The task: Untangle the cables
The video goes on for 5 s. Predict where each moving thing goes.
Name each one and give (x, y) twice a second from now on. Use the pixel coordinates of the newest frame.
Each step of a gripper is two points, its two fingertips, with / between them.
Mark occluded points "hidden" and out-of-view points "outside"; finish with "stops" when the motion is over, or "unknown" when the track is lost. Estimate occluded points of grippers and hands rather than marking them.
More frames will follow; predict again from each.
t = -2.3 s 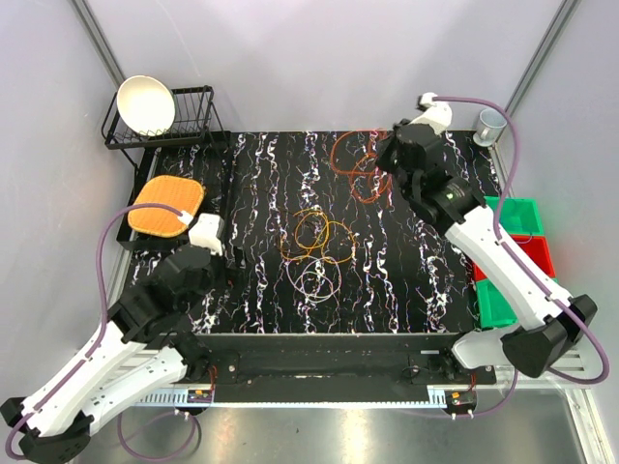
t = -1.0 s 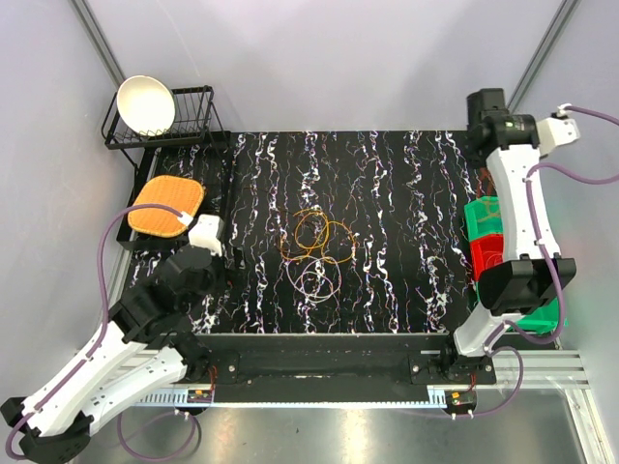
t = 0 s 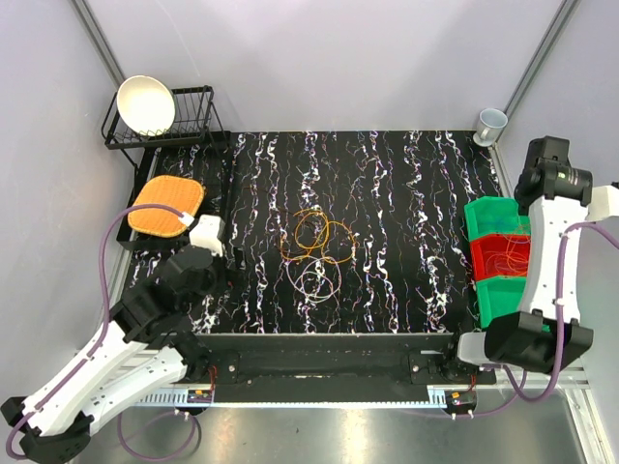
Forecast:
red cable: (510, 253) (510, 254) (507, 249) (507, 245) (505, 251) (503, 259) (502, 252) (499, 235) stops
green plastic bin: (500, 218) (500, 218) (500, 218) (500, 218) (500, 218) (500, 218) (500, 212) (498, 199) stops
red plastic bin: (510, 256) (510, 256) (510, 256) (510, 256) (510, 256) (510, 256) (509, 250) (506, 235) stops
green plastic bin: (519, 304) (519, 304) (519, 304) (519, 304) (519, 304) (519, 303) (519, 296) (515, 278) stops
robot's left gripper: (213, 260)/(248, 265) (211, 260)/(246, 265) (212, 260)/(247, 265) (214, 260)/(249, 265) (214, 260)/(249, 265) (214, 261)/(249, 266) (213, 261)/(249, 265) (213, 261)/(249, 265) (213, 261)/(248, 265) (215, 261)/(250, 265) (244, 269)/(276, 268)
robot's right gripper: (557, 227)/(557, 227) (553, 229)/(553, 229) (533, 235)/(533, 235) (537, 216)/(537, 216) (526, 244)/(526, 244) (523, 257)/(523, 257) (517, 243)/(517, 243) (507, 232)/(507, 232) (508, 234)/(511, 244) (511, 202)/(521, 228) (476, 169)/(497, 196)

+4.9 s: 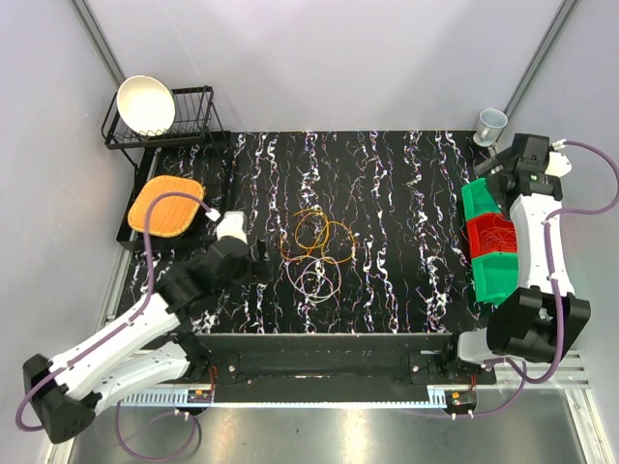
white cable: (314, 278) (314, 278) (315, 278) (316, 277) (310, 268) (290, 246) (287, 247) (281, 247) (283, 226) (305, 189) (371, 180)
robot's left gripper: (236, 263)/(270, 263) (266, 274)/(296, 272) (285, 273)/(312, 273) (302, 271)/(302, 271) (302, 247)/(302, 247) (271, 232)/(271, 232) (266, 232)/(266, 232) (261, 232)/(261, 232) (210, 233)/(246, 237) (202, 261)/(237, 262) (202, 261)/(237, 261)
robot's right gripper: (482, 176)/(501, 205) (462, 170)/(484, 195) (458, 160)/(478, 185) (451, 161)/(470, 186) (389, 160)/(407, 175) (336, 183)/(347, 182) (304, 222)/(311, 210) (288, 229)/(291, 224) (290, 211)/(290, 211) (319, 176)/(319, 176) (388, 162)/(388, 162)

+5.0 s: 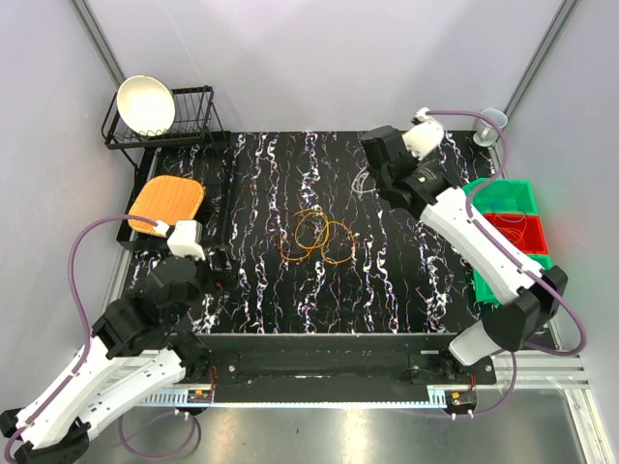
white cable: (371, 180) hidden hidden hidden hidden (532, 276) (516, 277) (509, 276) stops
robot's right gripper: (383, 162)/(383, 162) (429, 151)/(429, 151) (462, 171)/(462, 171) (524, 229)/(524, 229) (535, 253)/(535, 253) (547, 264)/(547, 264) (547, 234)/(546, 269) (498, 211)/(517, 242) (353, 182)/(383, 187) (294, 213)/(317, 208) (277, 228)/(292, 224)

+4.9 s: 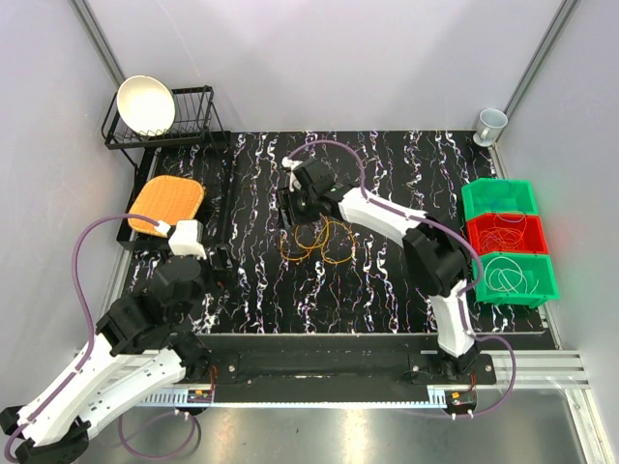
thin dark brown cable: (284, 228) (284, 228) (284, 228) (282, 223) (277, 210) (280, 223) (283, 227) stops
robot's left gripper: (200, 261)/(236, 261) (199, 261)/(235, 260) (198, 261)/(234, 260) (198, 261)/(234, 260) (198, 261)/(234, 260) (216, 250)/(250, 248) (243, 231)/(272, 232) (273, 226)/(295, 233) (293, 231)/(293, 231) (287, 235)/(287, 235) (291, 239)/(291, 239)
robot's right gripper: (279, 227)/(295, 223) (274, 232)/(285, 229) (275, 235)/(282, 233) (276, 230)/(276, 230) (267, 186)/(267, 186) (278, 218)/(278, 218) (286, 224)/(286, 224) (287, 222)/(287, 222) (287, 222)/(287, 222) (285, 223)/(297, 211) (279, 223)/(286, 215)

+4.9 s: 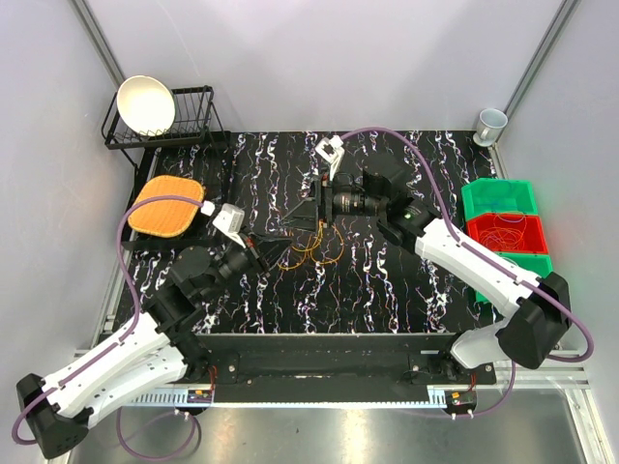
thin dark brown cable: (282, 227) (282, 227) (282, 227) (283, 227) (284, 226) (325, 207) (395, 192) (465, 209) (534, 237) (567, 244) (574, 235)
robot's left gripper: (291, 238)/(291, 238) (286, 236)/(286, 236) (284, 235)/(284, 235) (289, 235)/(289, 235) (279, 231)/(299, 240) (210, 243)/(242, 245) (183, 263)/(217, 261) (185, 264)/(219, 262) (186, 264)/(220, 262) stops
robot's right gripper: (279, 223)/(287, 214) (279, 222)/(288, 214) (278, 225)/(286, 221) (275, 225)/(280, 223) (277, 223)/(277, 223) (318, 190)/(318, 190) (390, 157)/(390, 157) (488, 166)/(488, 166) (527, 211)/(527, 211) (541, 222)/(541, 222) (546, 214)/(546, 214)

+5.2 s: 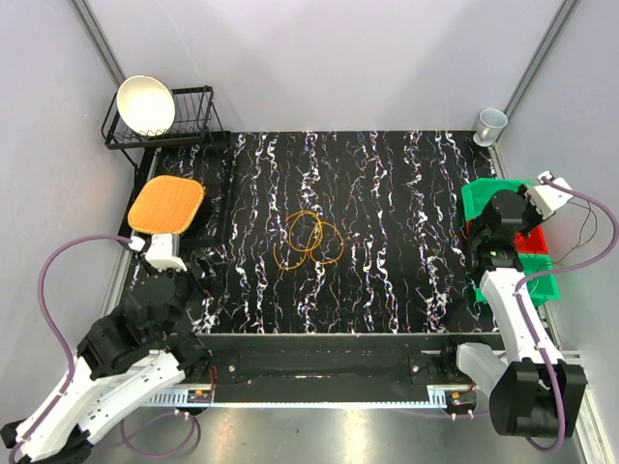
thin dark brown cable: (576, 232) (566, 238) (554, 247) (537, 258) (532, 270) (530, 276) stops
robot's right gripper: (550, 205)/(550, 205) (538, 217)/(538, 217) (532, 222)/(532, 222) (522, 233)/(522, 233) (516, 244)/(516, 244) (521, 259)/(521, 259) (519, 259)/(519, 259) (530, 253)/(530, 253) (524, 262)/(524, 262) (521, 253)/(523, 260) (514, 236)/(520, 254)

